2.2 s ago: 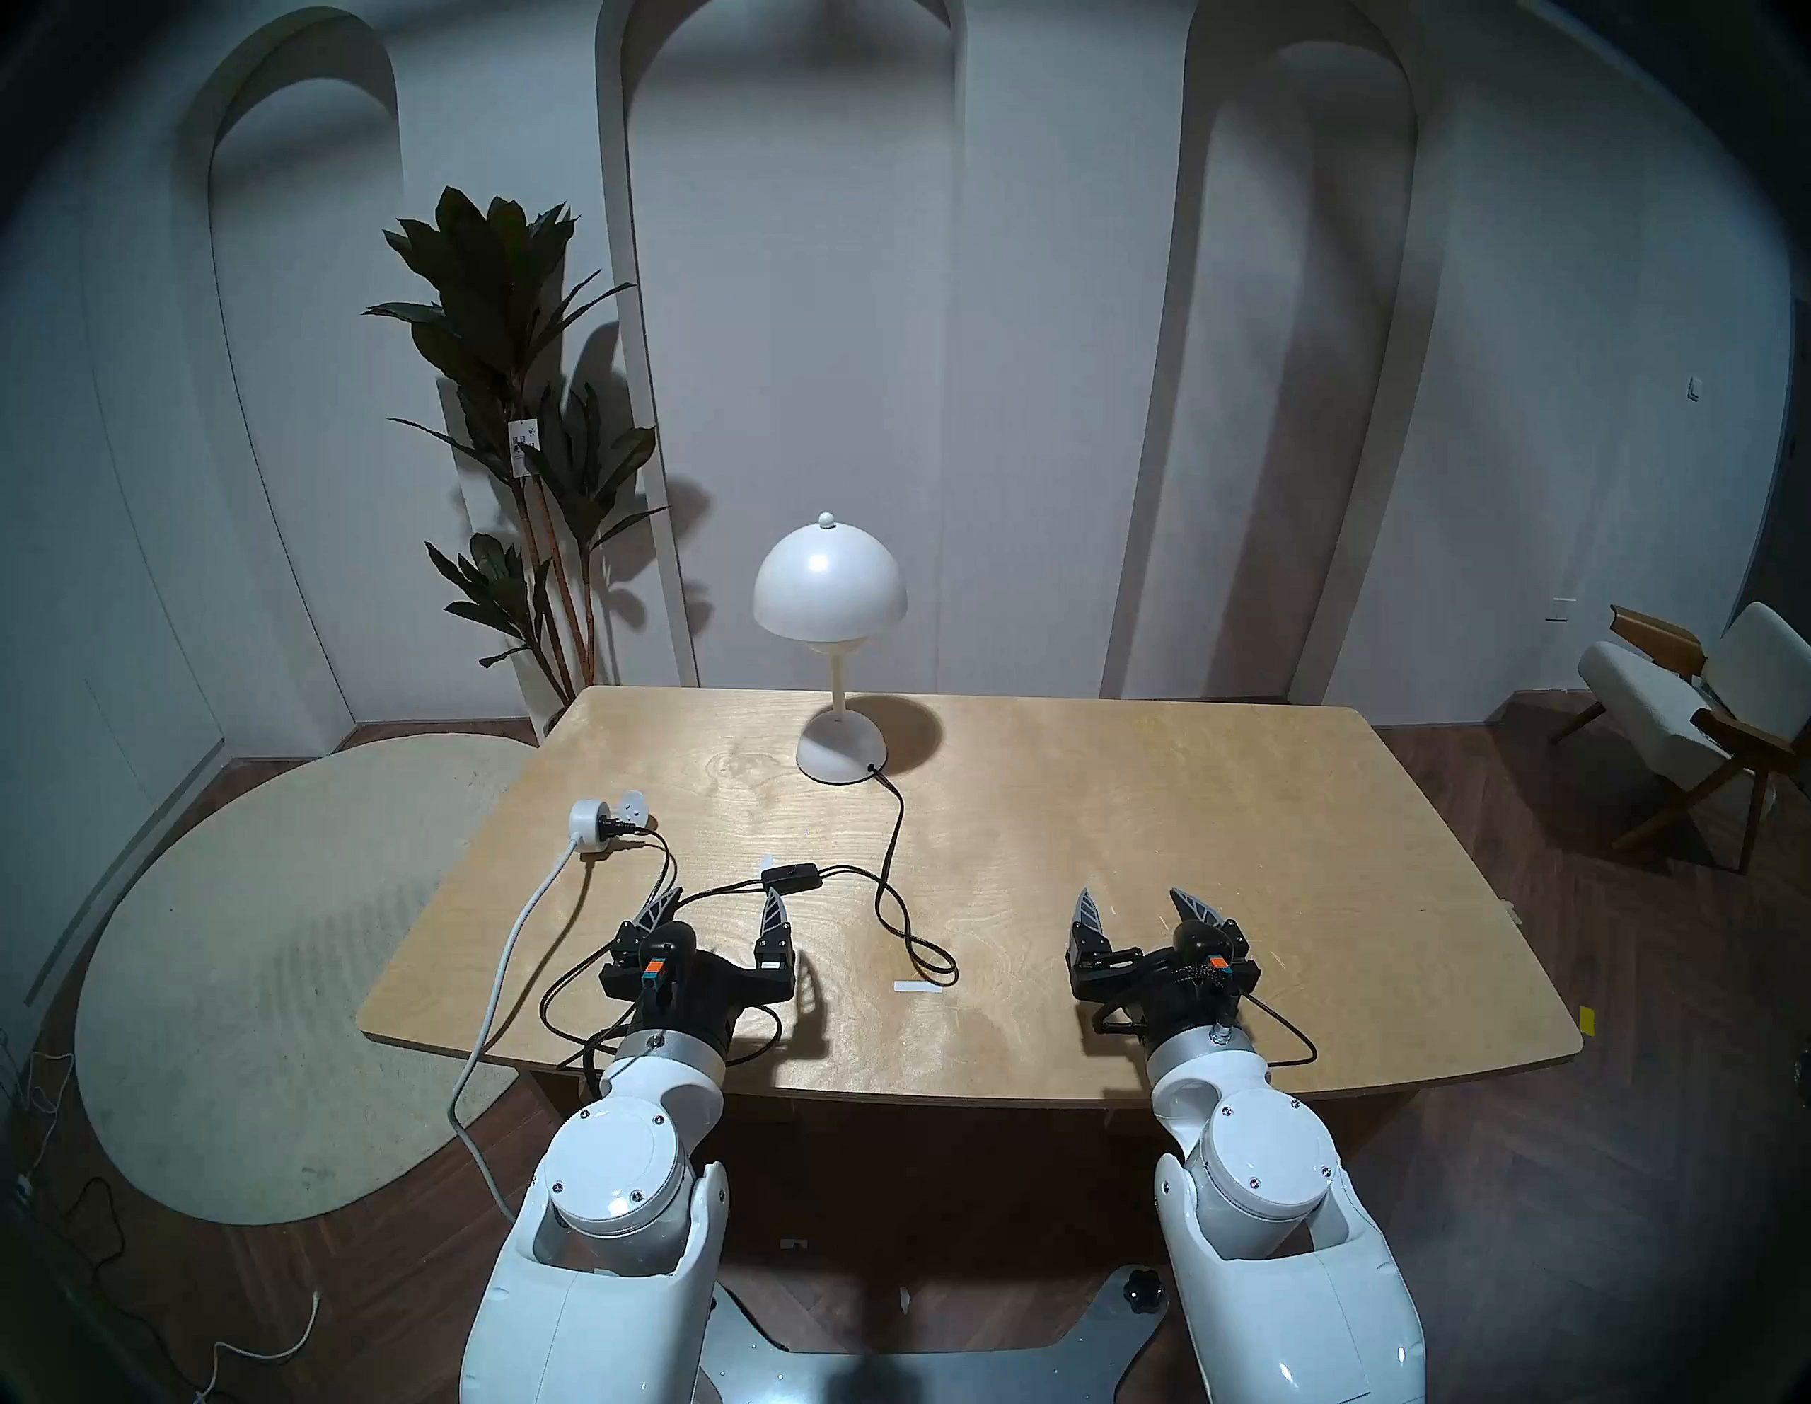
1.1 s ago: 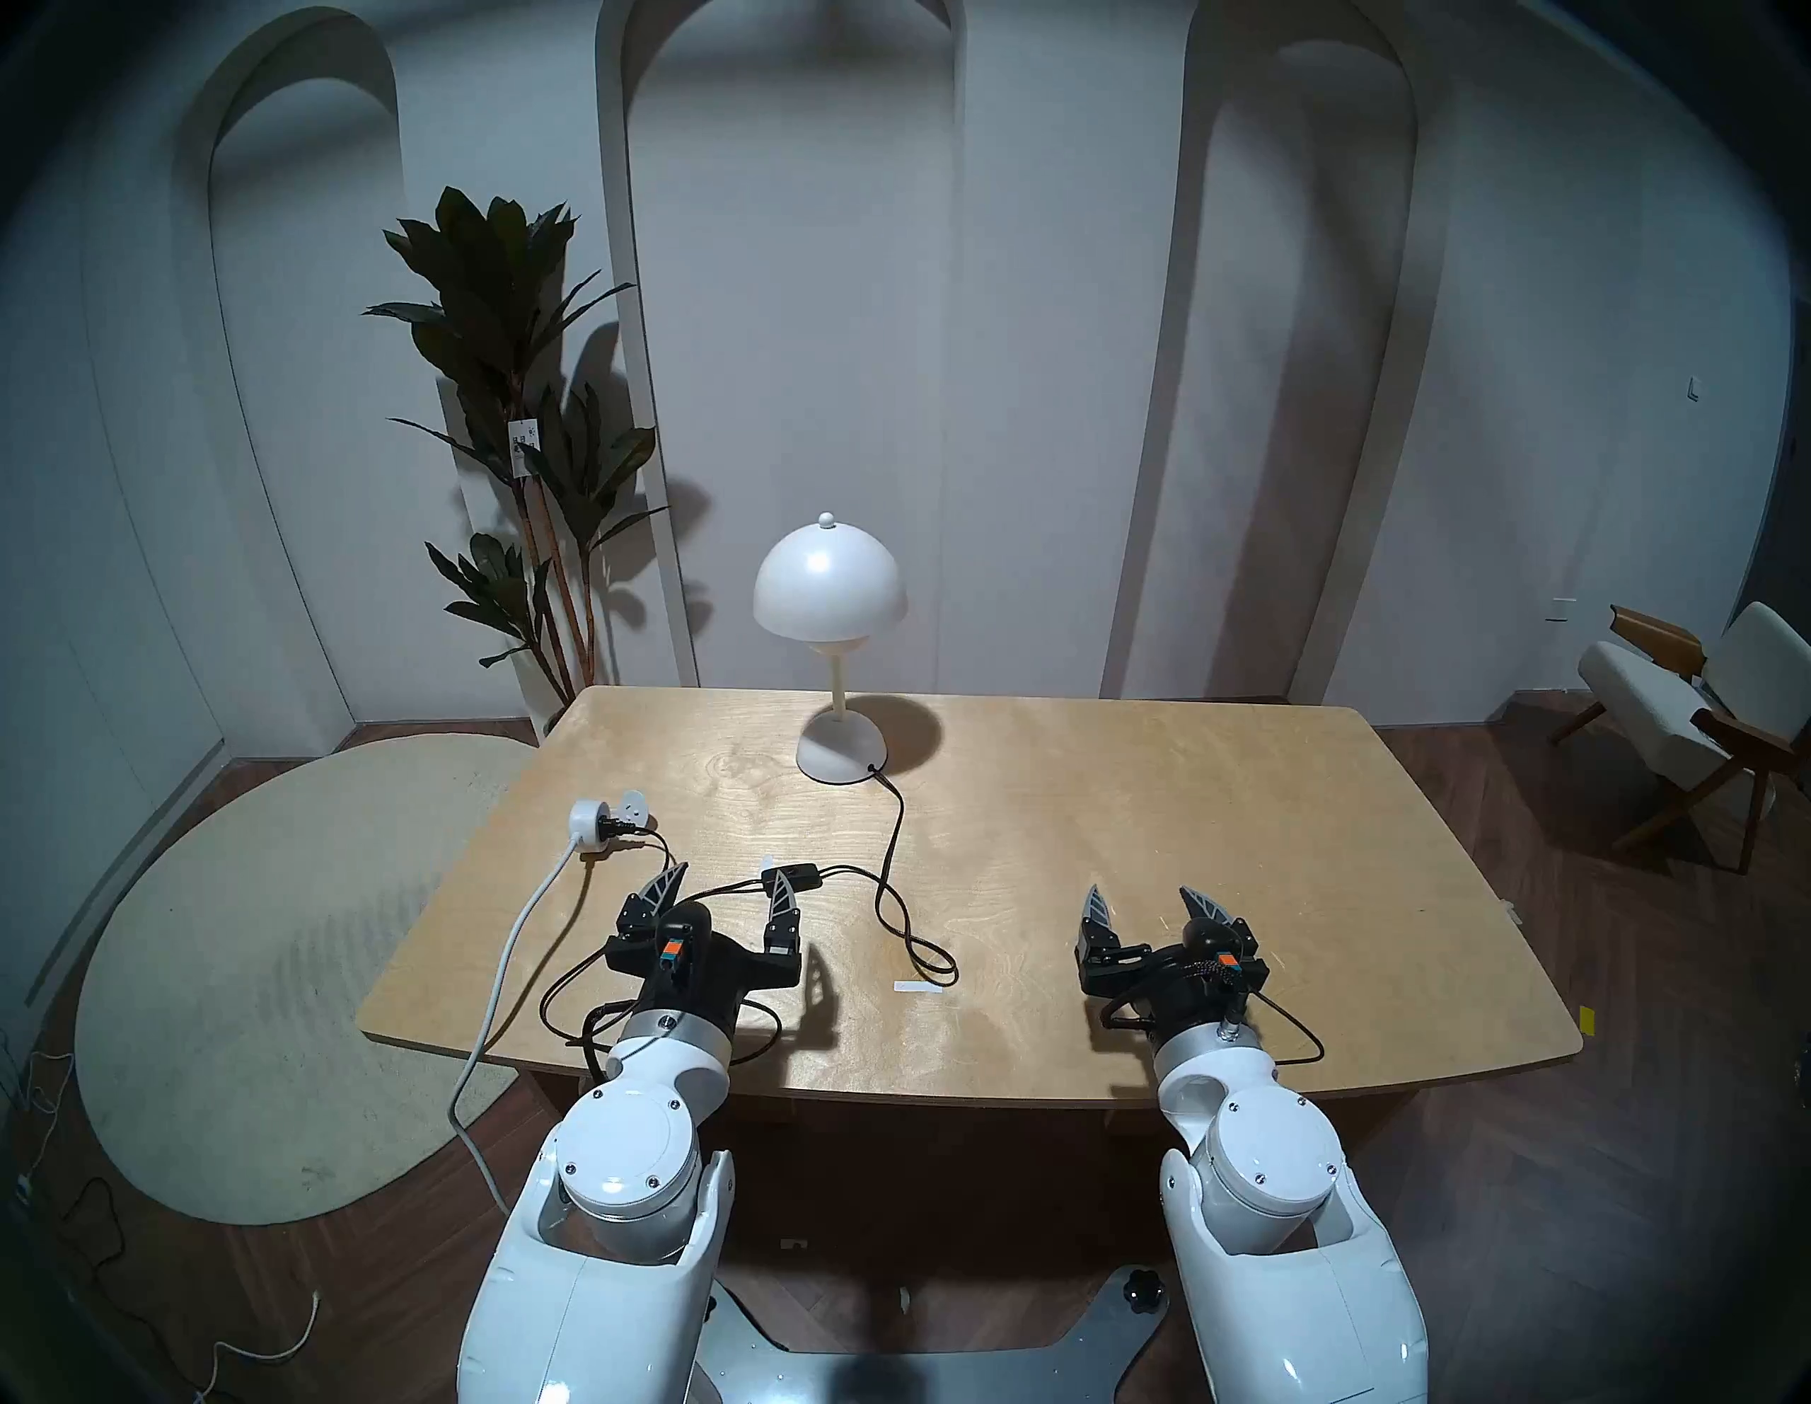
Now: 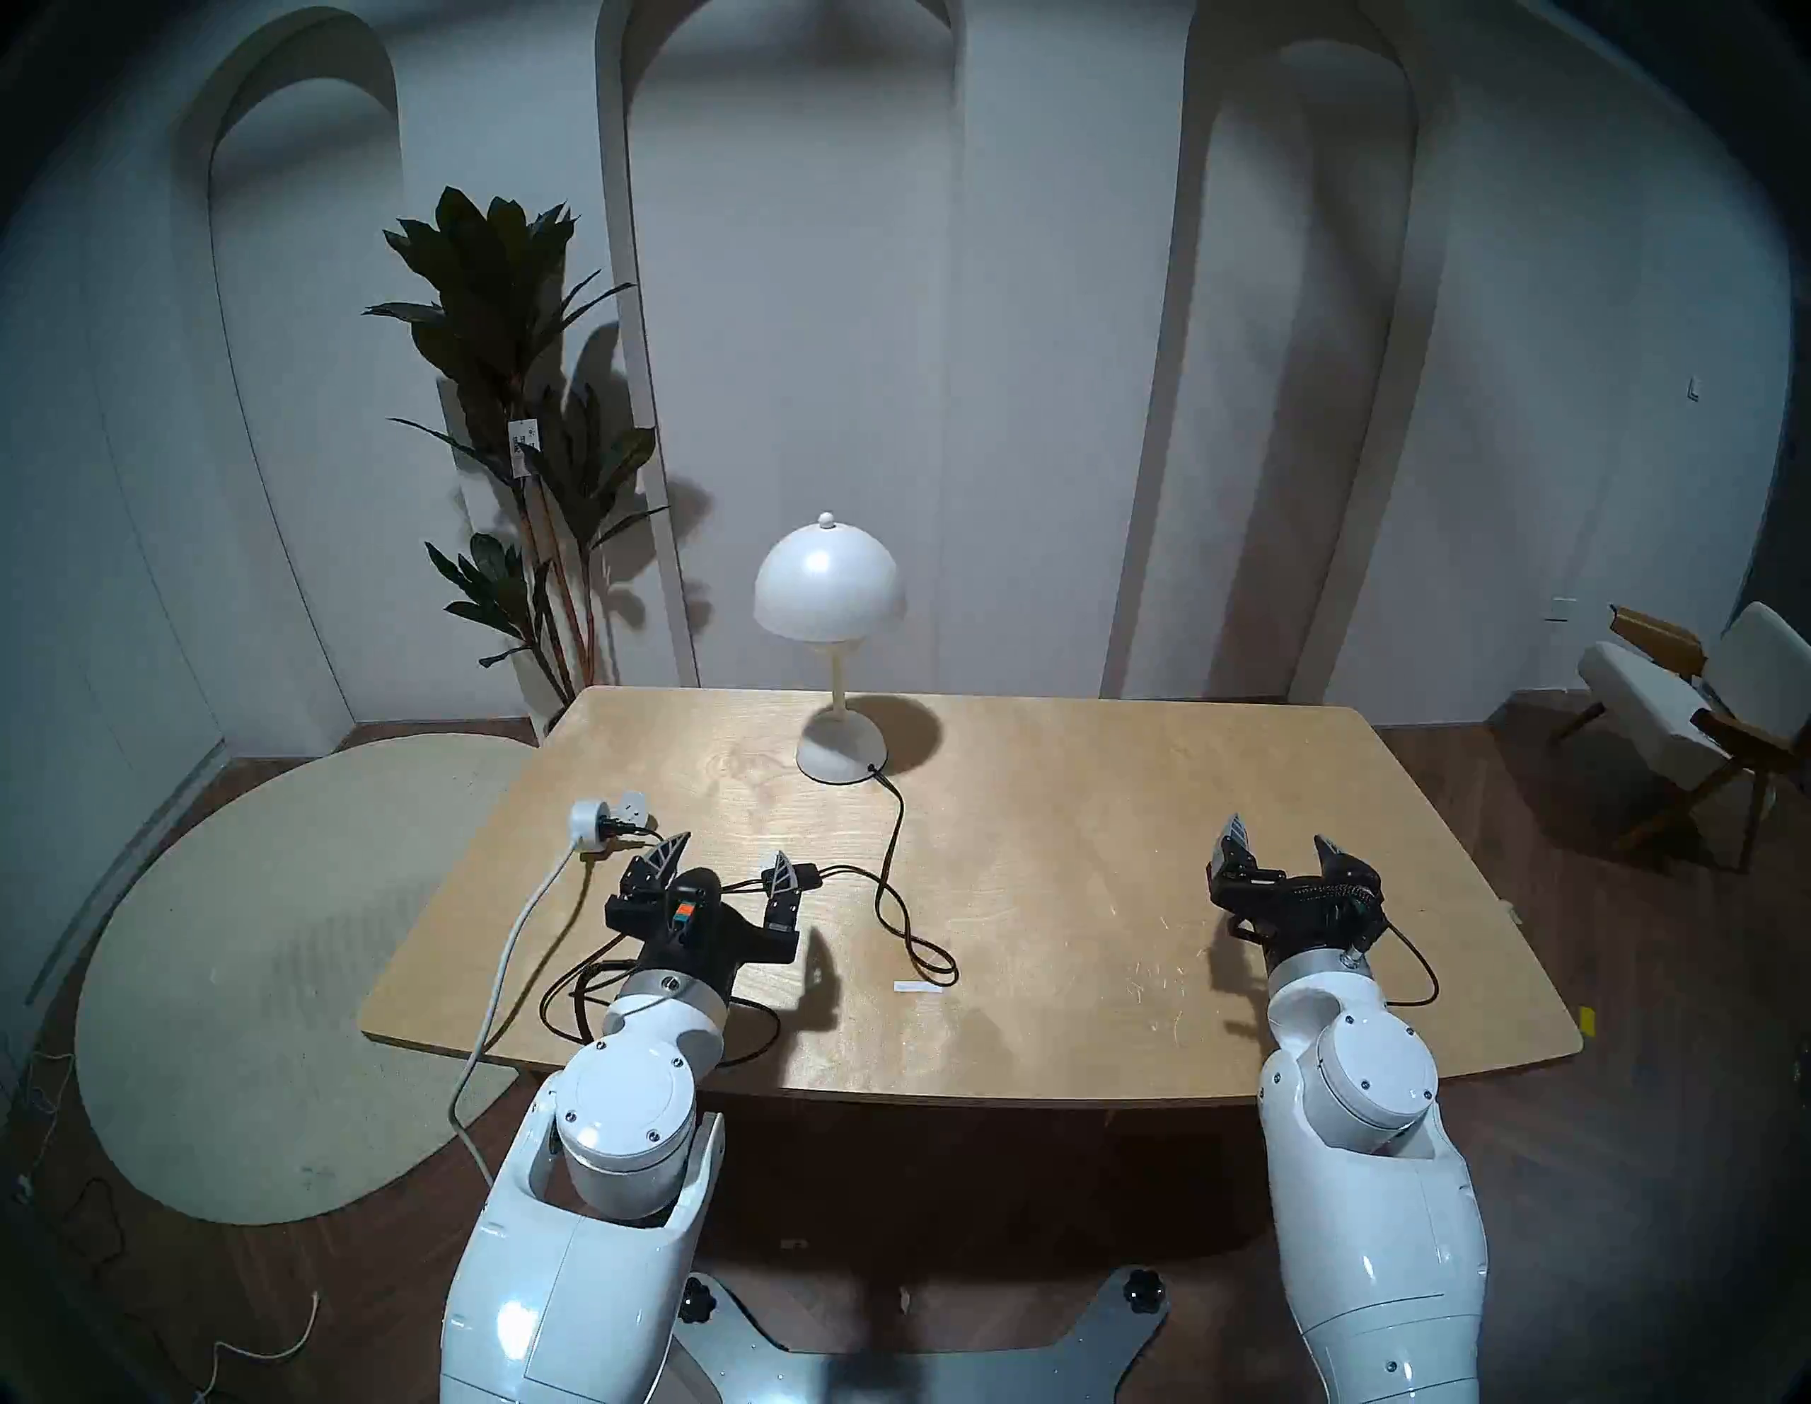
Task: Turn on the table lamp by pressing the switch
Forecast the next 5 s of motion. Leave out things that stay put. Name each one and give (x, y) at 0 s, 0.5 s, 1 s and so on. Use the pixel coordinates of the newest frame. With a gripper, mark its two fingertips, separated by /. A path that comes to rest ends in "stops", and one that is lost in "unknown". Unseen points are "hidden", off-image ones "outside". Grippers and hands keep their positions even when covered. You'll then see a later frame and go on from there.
left gripper: (688, 832)/(781, 852) (727, 722)/(815, 767) (743, 699)/(800, 760) (767, 691)/(789, 767) (765, 697)/(789, 773) (759, 709)/(786, 786) (769, 752)/(787, 820) (775, 803)/(784, 840) (773, 840)/(779, 851) (791, 862)/(797, 866) (812, 871)/(818, 874)

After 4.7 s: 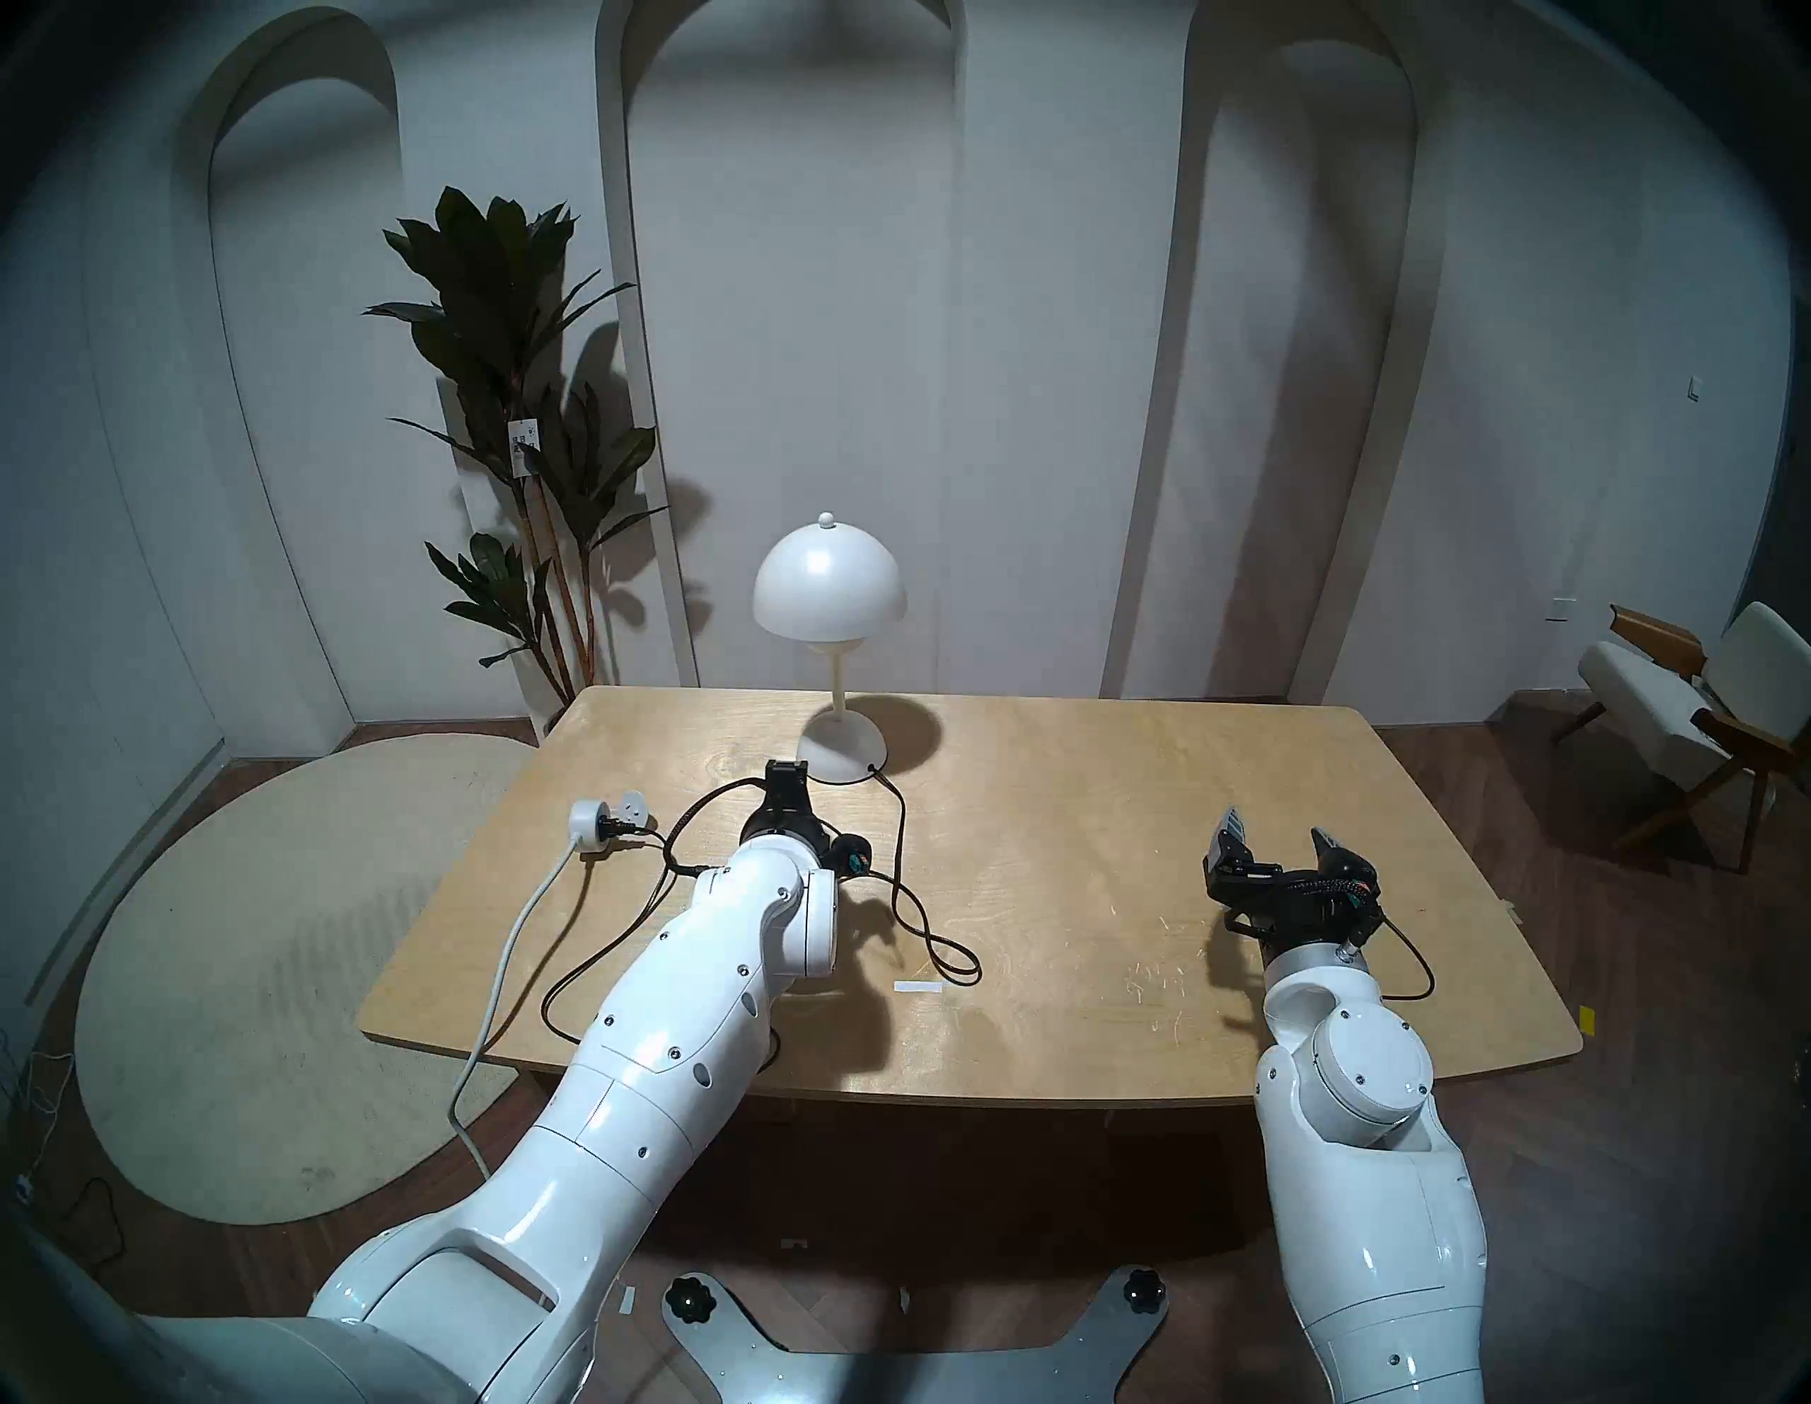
left gripper: (804, 869)/(809, 872) (818, 872)/(823, 875) (808, 844)/(814, 846) (802, 822)/(808, 825) (819, 821)/(825, 824) (844, 830)/(850, 833) (858, 848)/(864, 851) (858, 868)/(864, 871) (835, 881)/(840, 884) (825, 884)/(831, 887) (821, 885)/(826, 888)

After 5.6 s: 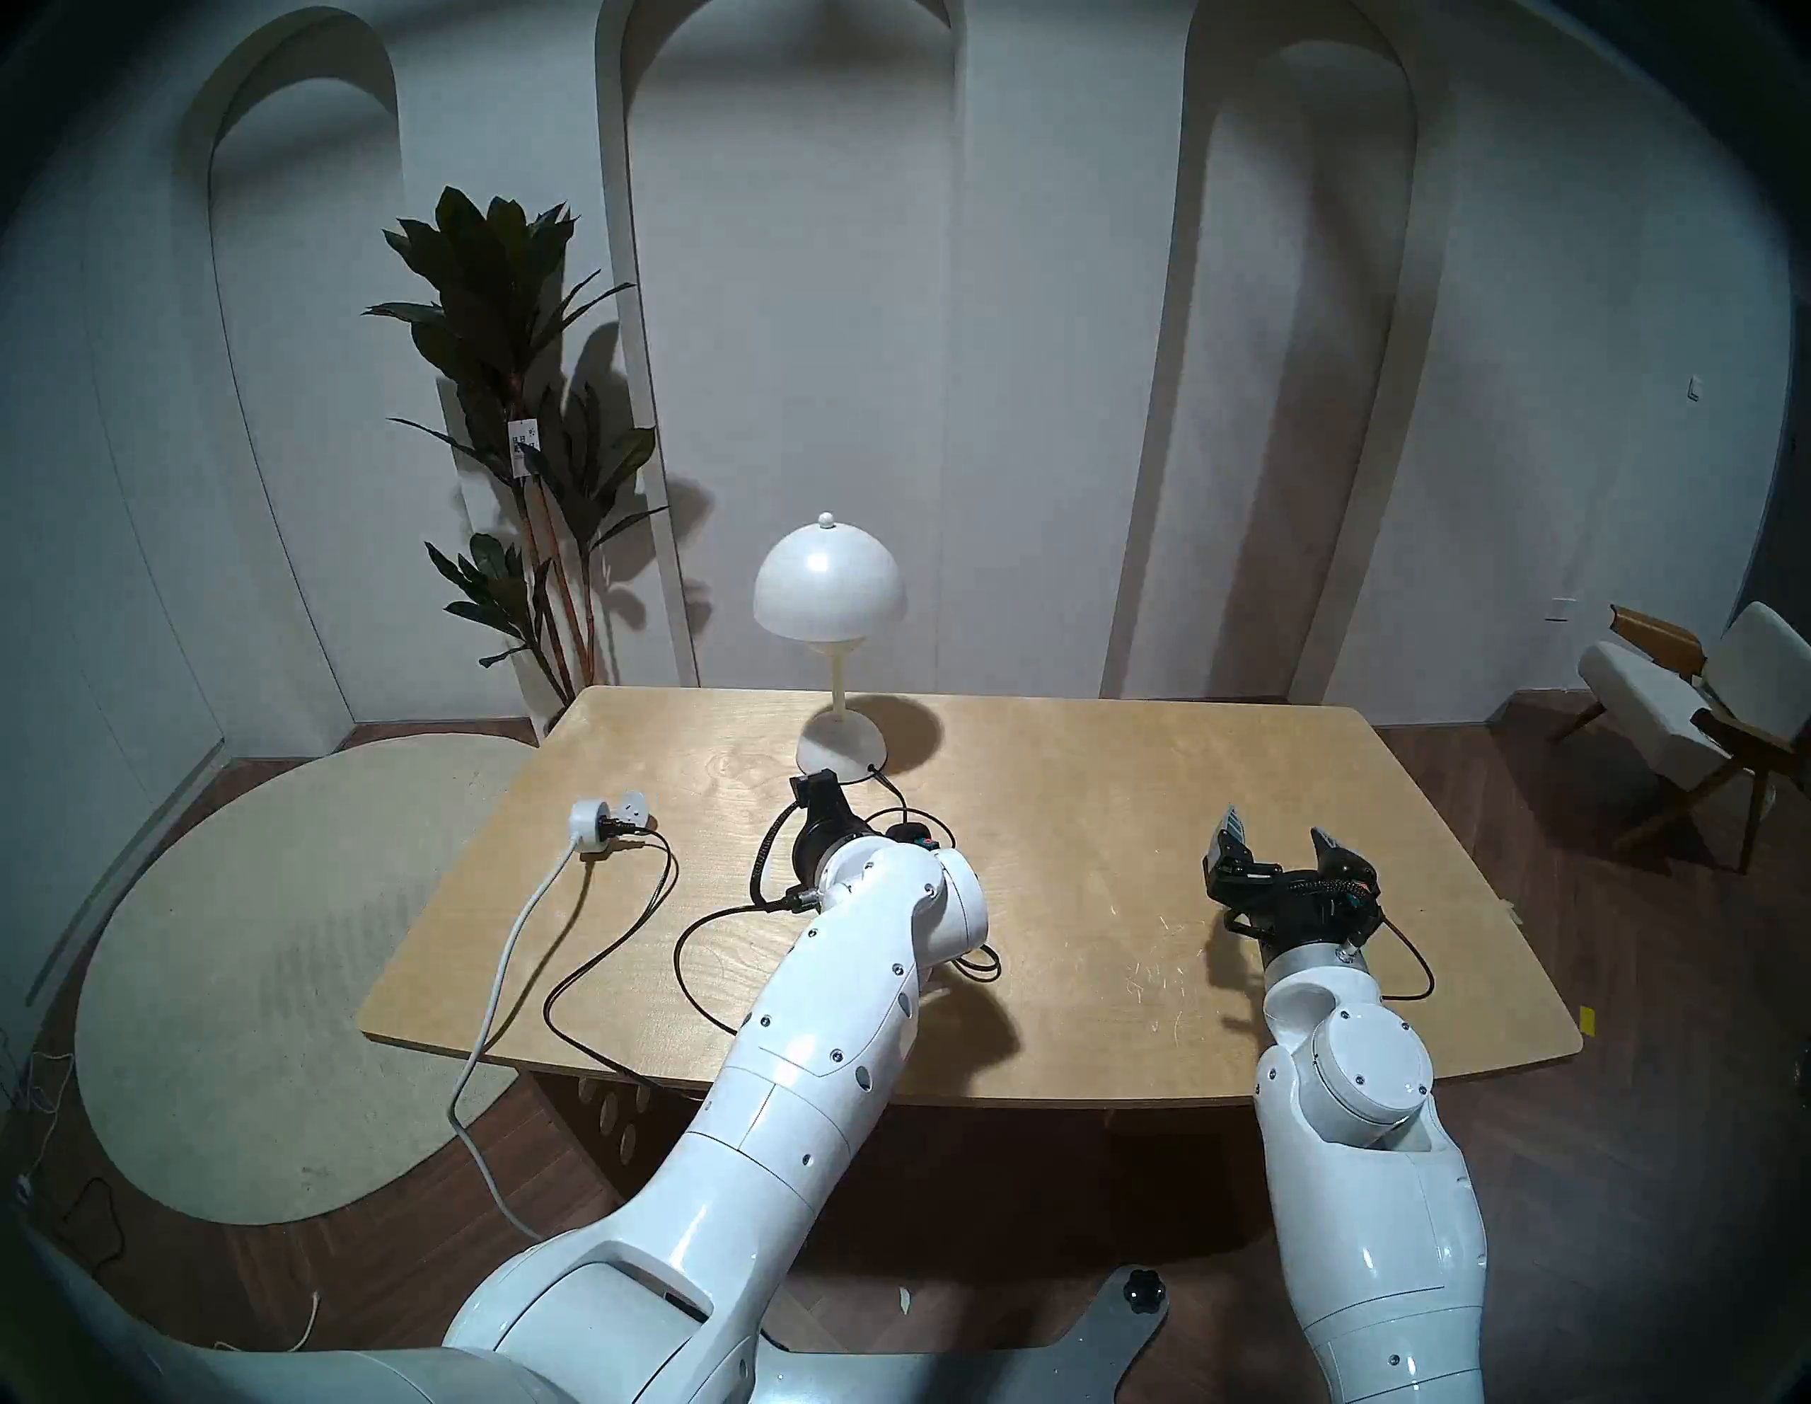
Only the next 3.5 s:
left gripper: (815, 886)/(821, 889) (804, 855)/(810, 858) (794, 825)/(799, 827) (761, 777)/(768, 780) (730, 732)/(751, 738) (721, 709)/(776, 723) (712, 685)/(800, 708) (707, 671)/(815, 699)

